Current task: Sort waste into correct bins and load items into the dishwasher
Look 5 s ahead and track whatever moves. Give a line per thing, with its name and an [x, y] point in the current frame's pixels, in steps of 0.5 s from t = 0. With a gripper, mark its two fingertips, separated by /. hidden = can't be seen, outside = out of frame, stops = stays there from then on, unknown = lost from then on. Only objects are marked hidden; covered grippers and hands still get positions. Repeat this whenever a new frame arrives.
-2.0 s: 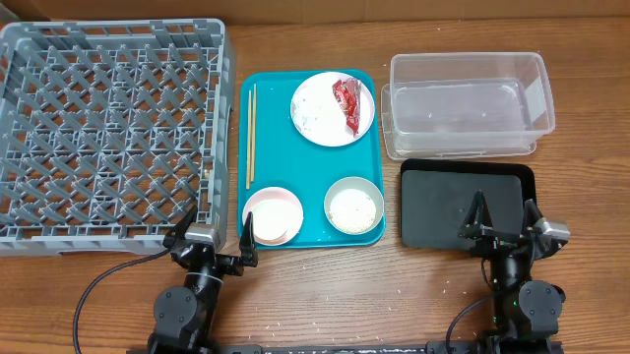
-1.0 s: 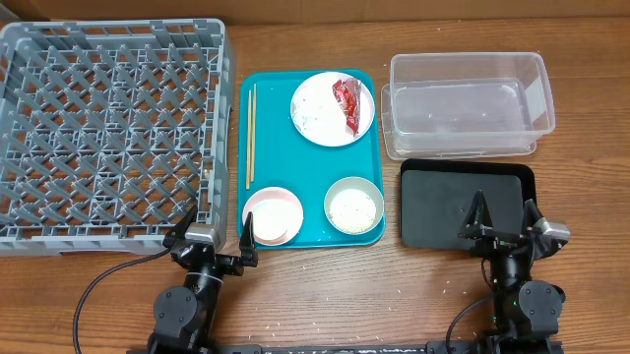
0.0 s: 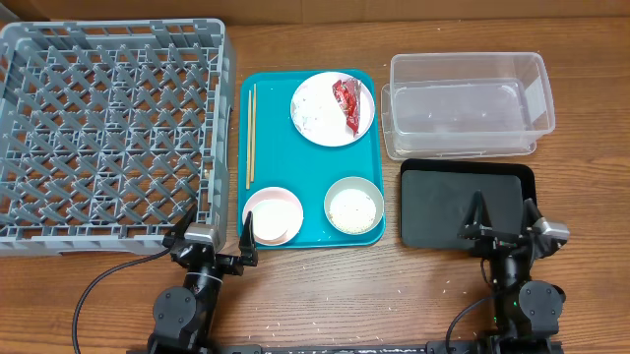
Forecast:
white cup: [272, 216] [272, 216] [272, 216] [272, 216] [272, 216] [278, 216] [314, 151] stops
robot's left gripper: [197, 206]/[249, 212] [206, 194]/[261, 215] [200, 147]/[260, 156] [185, 168]/[243, 159] [122, 215]/[183, 189] [116, 219]/[178, 192] [182, 160]/[237, 149] [286, 150]/[304, 164] [301, 156]/[298, 176] [303, 158]/[299, 175] [298, 156]/[303, 166]
robot's right gripper: [477, 192]/[524, 200] [434, 212]/[473, 194] [429, 136]/[471, 138] [343, 164]/[382, 163] [275, 215]/[304, 206] [293, 214]/[294, 214] [338, 140]/[338, 140] [347, 146]/[347, 146] [333, 151]/[333, 151] [333, 144]/[333, 143] [336, 145]/[357, 120]

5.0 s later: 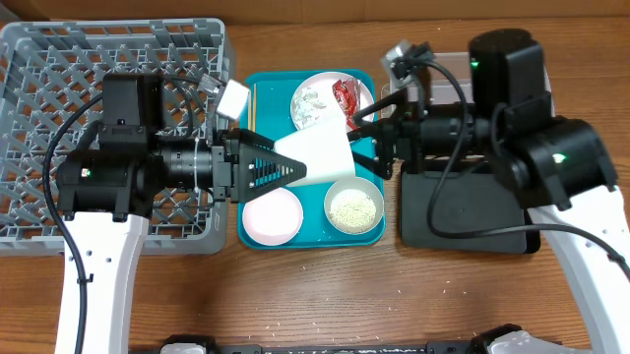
white cup: [317, 154] [182, 177] [144, 204] [159, 217] stops
crumpled white napkin: [311, 108] [311, 108] [311, 108] [311, 108] [311, 108] [311, 108] [312, 104] [319, 91] hidden hidden [453, 101]
red wrapper: [348, 103] [348, 103] [348, 103] [348, 103] [348, 103] [348, 103] [355, 96] hidden [362, 103] [362, 103] hidden
large white plate: [333, 108] [333, 108] [333, 108] [333, 108] [333, 108] [333, 108] [344, 107] [348, 110] stops
robot's left gripper: [298, 156]/[303, 166] [150, 200]/[175, 182] [128, 227]/[153, 207] [131, 223]/[168, 191] [127, 153]/[186, 140] [126, 157]/[187, 147] stops
robot's right gripper: [336, 145]/[357, 120] [375, 162]/[407, 143] [376, 163]/[410, 145] [377, 162]/[417, 143] [340, 133]/[376, 125] [307, 107]/[335, 102] [304, 124]/[309, 123] [311, 102]/[311, 102] [400, 79]/[407, 79] [367, 92]/[398, 93] [341, 105]/[373, 96]

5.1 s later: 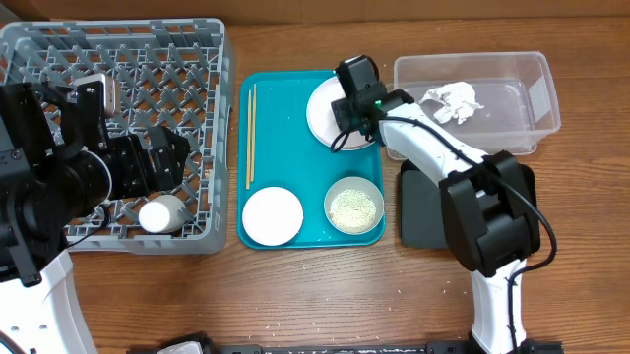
red wrapper: hidden [334, 101] [377, 65] [416, 75] [425, 105] stops
grey bowl: [353, 205] [353, 205] [353, 205] [353, 205] [353, 205] [354, 205] [356, 205] [363, 202] [405, 190] [456, 184] [461, 177]
white rice: [352, 209] [352, 209] [352, 209] [352, 209] [352, 209] [353, 209] [355, 209] [363, 207] [412, 204] [471, 212] [470, 214]
robot's right gripper: [345, 110]/[373, 101] [361, 121]/[363, 120] [364, 79]/[364, 79] [418, 104]/[450, 105] [337, 128]/[342, 127] [320, 197]/[345, 193] [327, 209]/[331, 209] [335, 205]/[335, 205] [403, 158]/[403, 158] [451, 170]/[451, 170] [465, 165]/[465, 165]

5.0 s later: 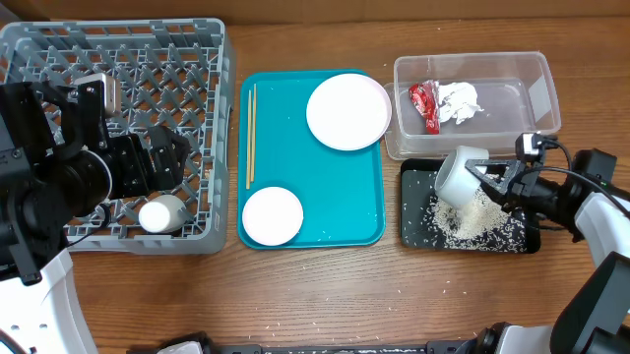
grey bowl: [461, 177] [458, 184] [450, 175] [436, 181] [393, 189] [343, 192] hidden [345, 190] stops
robot's right gripper: [465, 165]/[465, 165] [462, 170]/[462, 170] [451, 164]/[451, 164] [438, 169]/[438, 169] [387, 168]/[387, 168] [325, 198]/[326, 198] [312, 201]/[347, 186] [293, 191]/[332, 174] [319, 183]/[371, 147] [370, 170]/[429, 145] [501, 139]/[577, 134]

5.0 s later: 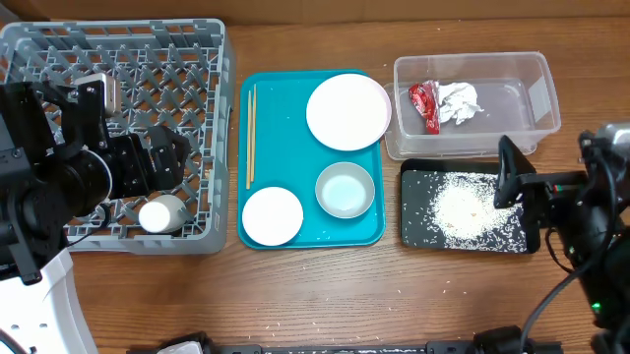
wooden chopstick: [253, 133] [253, 133] [253, 133] [253, 133] [253, 133] [253, 133] [253, 133] [253, 133] [258, 133] [265, 134] [240, 121]
robot's left gripper: [127, 155]/[187, 145] [128, 155]/[187, 145] [128, 155]/[187, 145] [128, 155]/[187, 145] [134, 146]/[191, 132] [251, 119]/[290, 118] [264, 143]/[278, 142] [251, 139]/[268, 138] [254, 143]/[265, 143] [267, 144]/[268, 144] [257, 126]/[257, 126]
robot's right gripper: [501, 139]/[577, 134] [460, 185]/[517, 179] [453, 199]/[507, 192] [447, 202]/[499, 195] stops

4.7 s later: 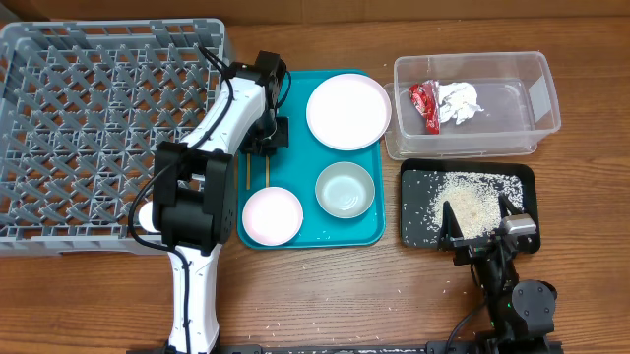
wooden chopstick: [267, 138] [222, 110] [211, 127] hidden hidden hidden hidden hidden hidden hidden hidden
robot's left gripper: [268, 154]/[268, 154] [219, 112]/[220, 112] [196, 129]/[203, 129] [239, 108]/[266, 110] [247, 137]/[264, 138] [263, 149]/[263, 149] [249, 148]/[268, 150] [252, 145]/[266, 147] [250, 151]/[262, 152] [248, 146]/[263, 148] [258, 154]/[267, 154]

